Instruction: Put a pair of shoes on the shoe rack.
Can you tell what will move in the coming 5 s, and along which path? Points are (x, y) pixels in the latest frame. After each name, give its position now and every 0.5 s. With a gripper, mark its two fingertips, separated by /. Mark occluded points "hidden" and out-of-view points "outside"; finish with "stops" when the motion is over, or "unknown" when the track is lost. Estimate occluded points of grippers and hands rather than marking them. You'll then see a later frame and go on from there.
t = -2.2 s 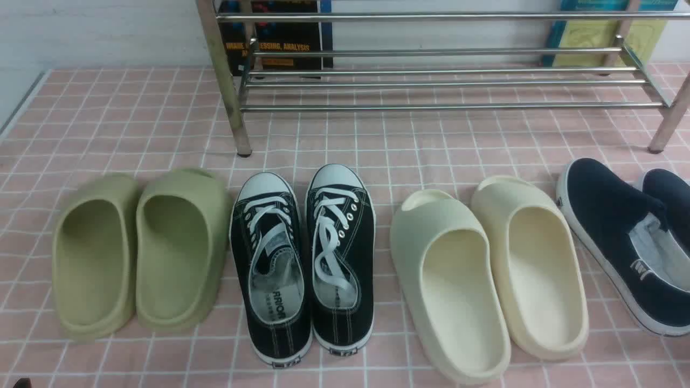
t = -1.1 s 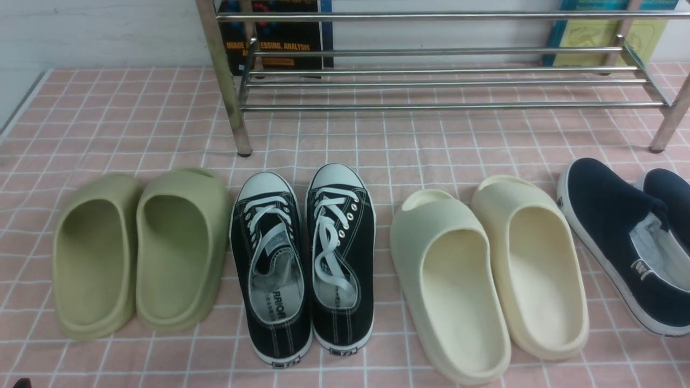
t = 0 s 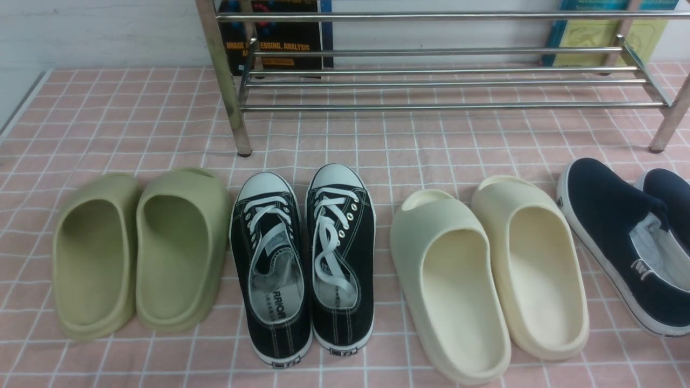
black lace-up canvas sneaker: (272, 268) (272, 268) (272, 268) (272, 268) (272, 268) (272, 268) (272, 268) (271, 269) (287, 176) (307, 111) (318, 83)
robot's left gripper: outside/(3, 386) outside outside/(10, 336) (19, 359)/(12, 340) outside (67, 336)/(70, 336) (235, 304)/(287, 305) (258, 294)/(266, 294) (265, 164)/(267, 164) (301, 89)/(303, 89) (312, 75)/(314, 74)

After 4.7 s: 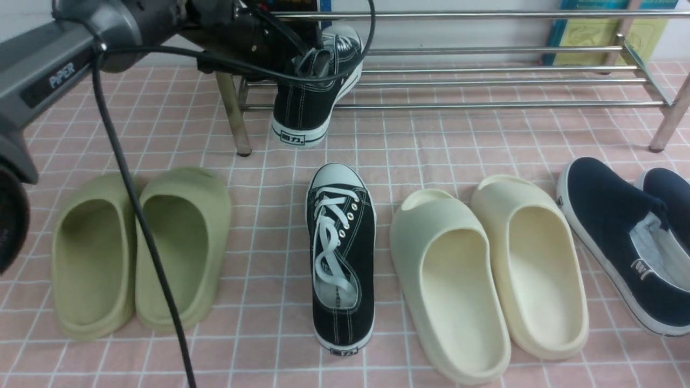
black lace-up canvas sneaker: (341, 260) (341, 260) (341, 260) (341, 260) (341, 260) (342, 244) (379, 125) (373, 94) (383, 86) stops
robot's left gripper: (309, 68)/(311, 68) (313, 61)/(316, 60) (281, 68)/(312, 64) (267, 164)/(303, 169) (318, 277)/(354, 286) (325, 262)/(327, 262) (367, 149)/(369, 149) (366, 107)/(368, 107) (374, 85)/(386, 83) (348, 71)/(367, 70) (392, 148)/(392, 148)

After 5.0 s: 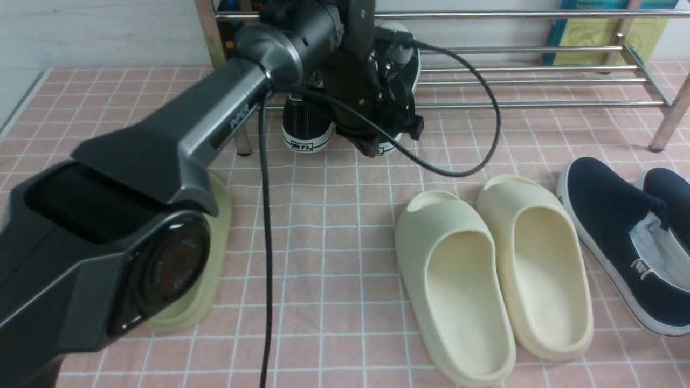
black lace-up canvas sneaker: (386, 87) (392, 70) (392, 78) stops
robot's left gripper: (392, 148)/(392, 148) (407, 109)/(407, 109) (353, 69)/(354, 69) (302, 152)/(303, 152) (325, 103)/(326, 103) (316, 84)/(318, 84) outside outside outside outside outside

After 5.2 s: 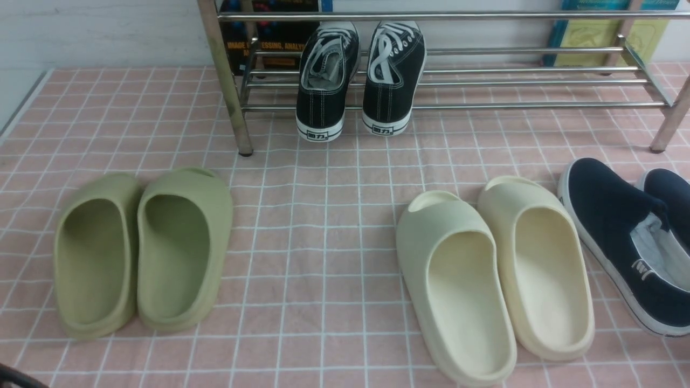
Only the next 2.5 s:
robot's left gripper: outside outside (20, 382)/(22, 382) stops

